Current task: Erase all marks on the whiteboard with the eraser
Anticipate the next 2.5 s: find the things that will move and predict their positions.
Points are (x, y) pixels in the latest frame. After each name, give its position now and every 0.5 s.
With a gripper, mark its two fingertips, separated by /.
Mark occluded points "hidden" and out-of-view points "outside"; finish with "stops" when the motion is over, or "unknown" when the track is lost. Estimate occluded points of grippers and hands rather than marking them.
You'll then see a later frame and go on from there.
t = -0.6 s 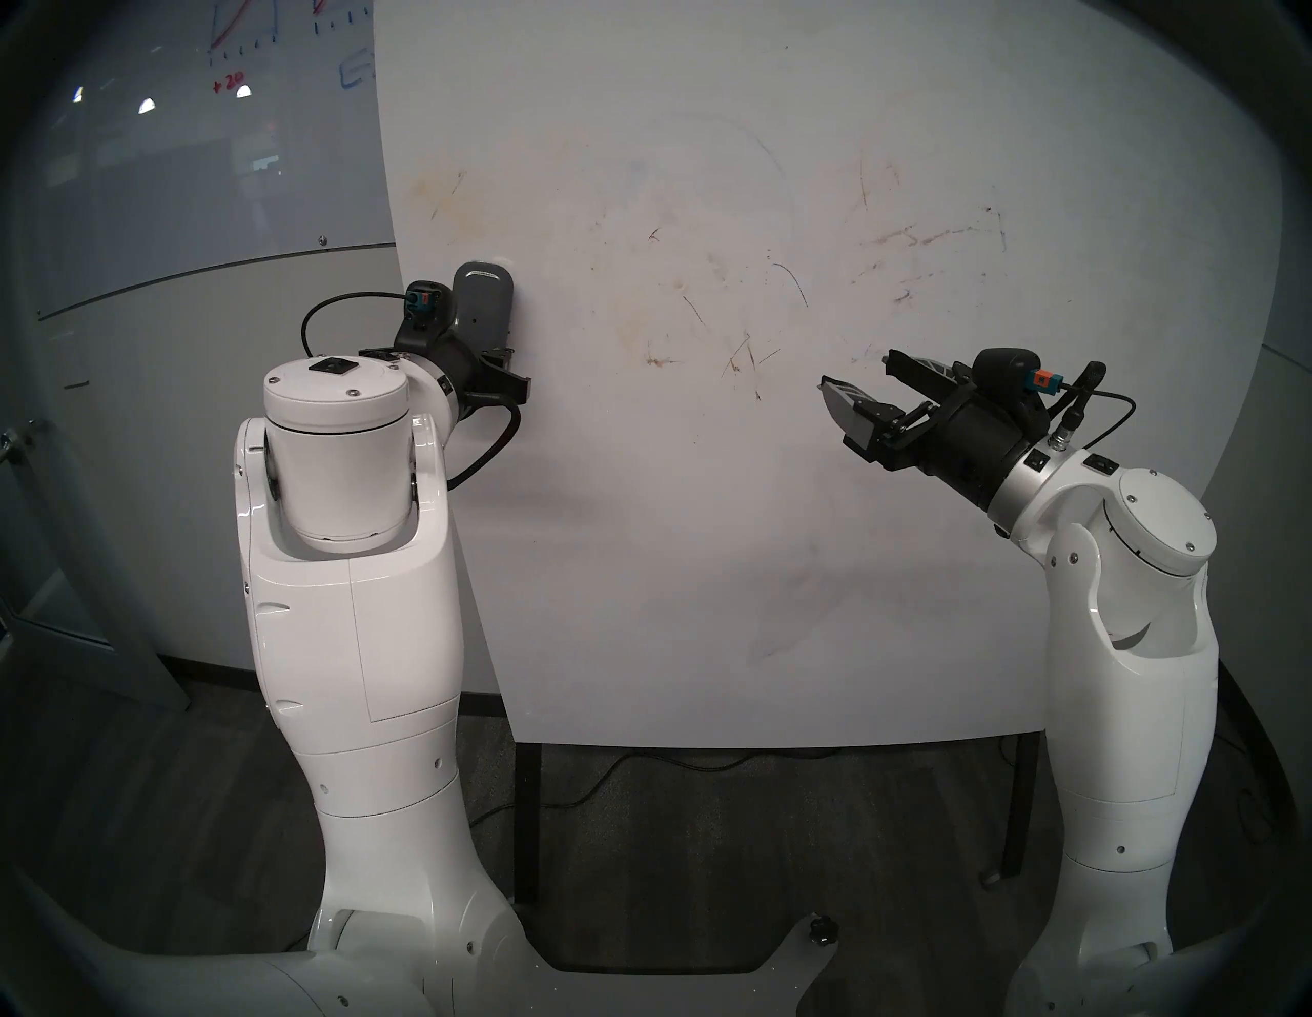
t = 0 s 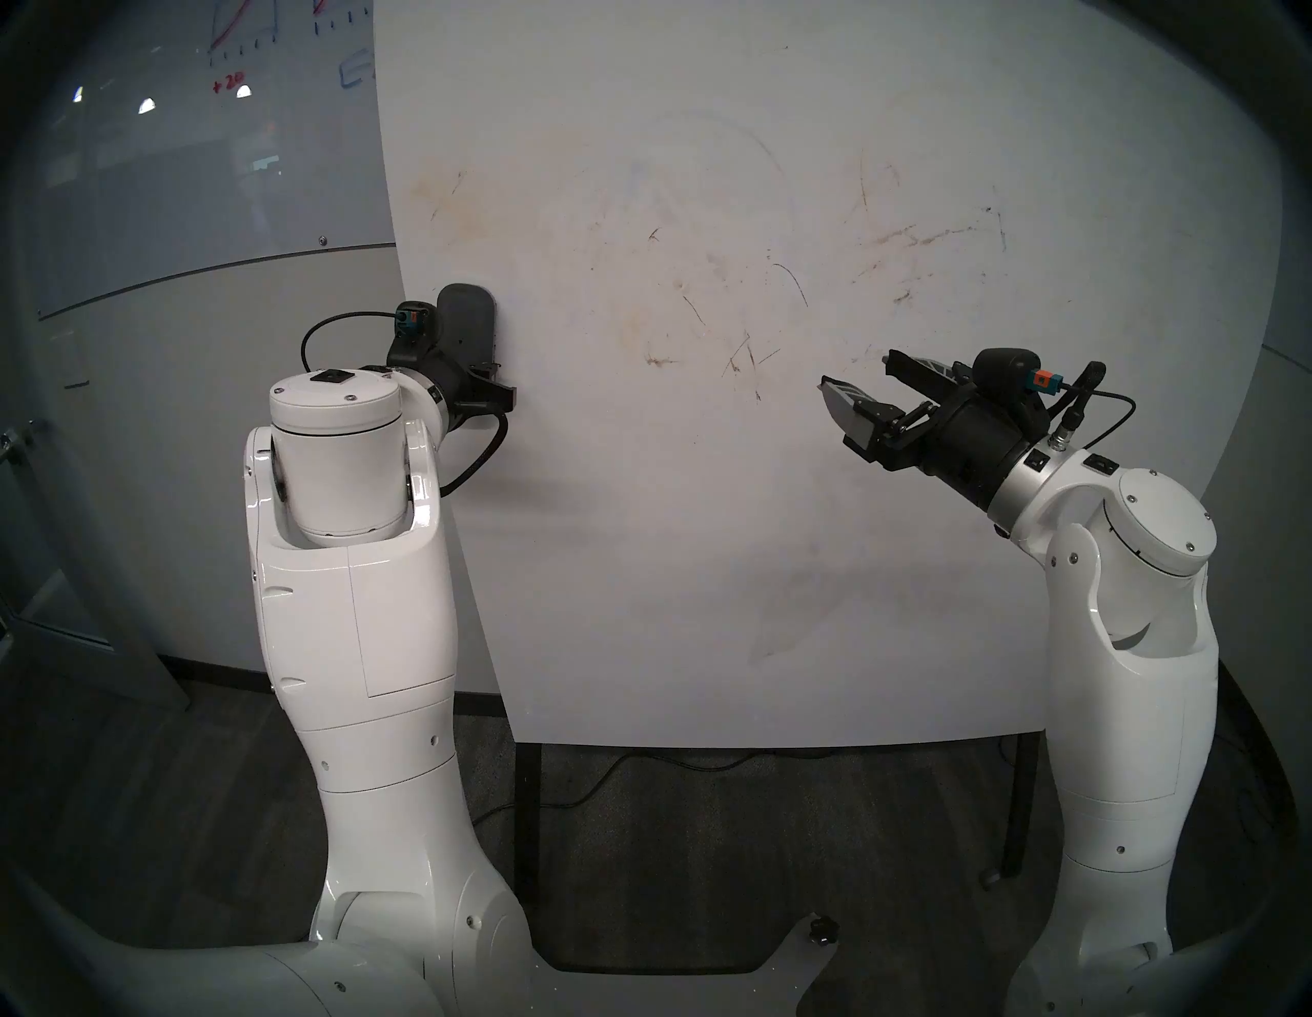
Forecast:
robot's left gripper: (448, 354)/(487, 359) (453, 353)/(492, 357) (441, 327)/(514, 336) (462, 319)/(541, 335) (475, 364)/(552, 385) (466, 378)/(544, 399)

